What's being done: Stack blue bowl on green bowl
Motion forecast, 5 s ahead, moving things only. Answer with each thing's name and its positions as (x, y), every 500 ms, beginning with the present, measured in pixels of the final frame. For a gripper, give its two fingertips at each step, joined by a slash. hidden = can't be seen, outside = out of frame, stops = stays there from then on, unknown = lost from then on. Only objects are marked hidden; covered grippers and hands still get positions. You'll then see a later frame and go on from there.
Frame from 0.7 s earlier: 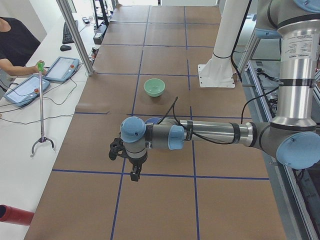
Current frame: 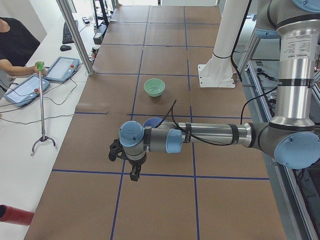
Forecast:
blue bowl: (155, 128) (155, 128) (155, 128) (155, 128) (155, 125) (155, 123) (155, 116) (153, 99) (151, 83) (153, 81) (154, 79)
black robot gripper: (134, 181)/(136, 174) (139, 159)/(141, 153) (145, 145)/(146, 139) (150, 147)/(151, 140) (150, 142)/(151, 137) (150, 137)/(151, 133) (150, 128)/(151, 125) (150, 110)/(151, 107) (150, 92)/(150, 89) (152, 90)/(152, 88) (154, 89)/(154, 86)

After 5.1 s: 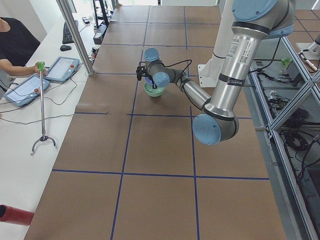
blue bowl: (154, 79) (154, 83) (154, 85) stops
black robot gripper: (154, 89)/(154, 86) (154, 91)/(154, 88) (149, 93)/(149, 90) (140, 95)/(141, 92) (131, 97)/(133, 93) (125, 123)/(128, 118) (135, 163)/(138, 156) (144, 183)/(146, 176) stops

